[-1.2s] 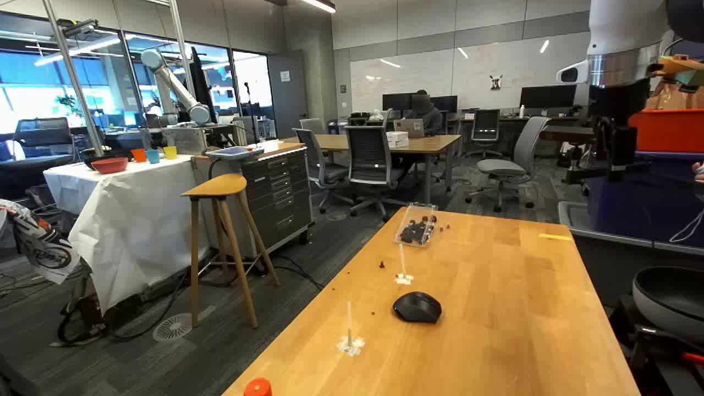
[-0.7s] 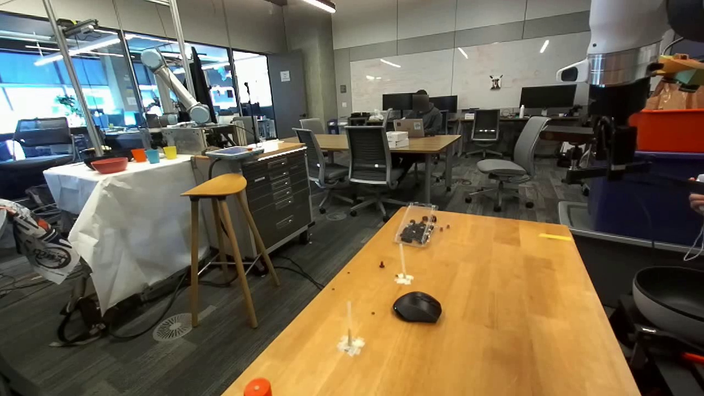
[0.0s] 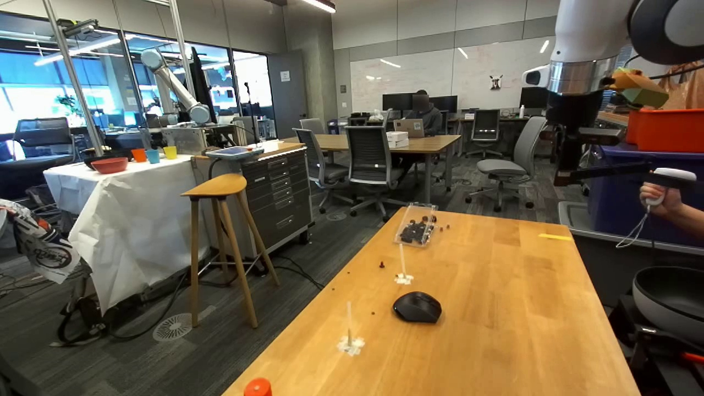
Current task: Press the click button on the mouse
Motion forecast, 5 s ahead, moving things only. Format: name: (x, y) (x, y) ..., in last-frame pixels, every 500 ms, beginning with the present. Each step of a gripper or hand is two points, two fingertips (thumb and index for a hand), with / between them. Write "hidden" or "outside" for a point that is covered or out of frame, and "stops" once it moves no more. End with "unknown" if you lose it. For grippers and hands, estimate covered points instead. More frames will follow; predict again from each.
white VR controller: (665, 184) (656, 194) (657, 209) (655, 223) (651, 231) (649, 238) (643, 247) (642, 252) (642, 255) stops
human hand: (663, 180)/(645, 185) (654, 187)/(637, 189) (653, 201)/(636, 201) (650, 215)/(633, 215) (645, 223)/(628, 222) (642, 228)/(624, 227) (636, 237)/(618, 236) (634, 242)/(616, 241) (633, 246)/(615, 244) stops
gripper: (556, 164)/(560, 185) (518, 180)/(518, 200) (501, 206)/(501, 214) (496, 238)/(496, 238) (485, 255)/(486, 255) (466, 266)/(466, 266) (452, 278)/(452, 278) (446, 288)/(446, 289) (440, 294)/(440, 294) stops

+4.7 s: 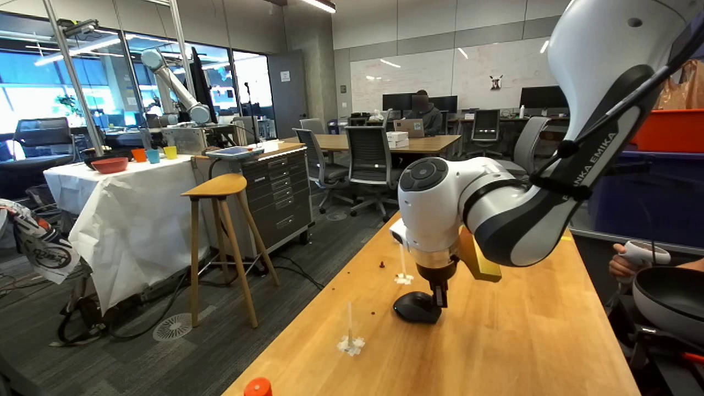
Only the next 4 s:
white VR controller: (641, 259) (642, 261) (644, 257) (659, 233) (682, 208) (692, 186) (687, 168) (681, 157) (675, 152)
human hand: (631, 248)/(614, 246) (632, 250)/(615, 248) (635, 246)/(618, 244) (651, 223)/(634, 221) (674, 200)/(658, 200) (684, 180)/(668, 183) (677, 163)/(659, 168) (672, 152)/(654, 154) (668, 146)/(651, 142)
gripper: (441, 300)/(441, 300) (440, 299)/(440, 300) (440, 300)/(440, 300) (433, 295)/(433, 295) (418, 268)/(418, 269) (423, 247)/(423, 248) (455, 249)/(455, 249) (490, 205)/(492, 207) (475, 159)/(484, 170)

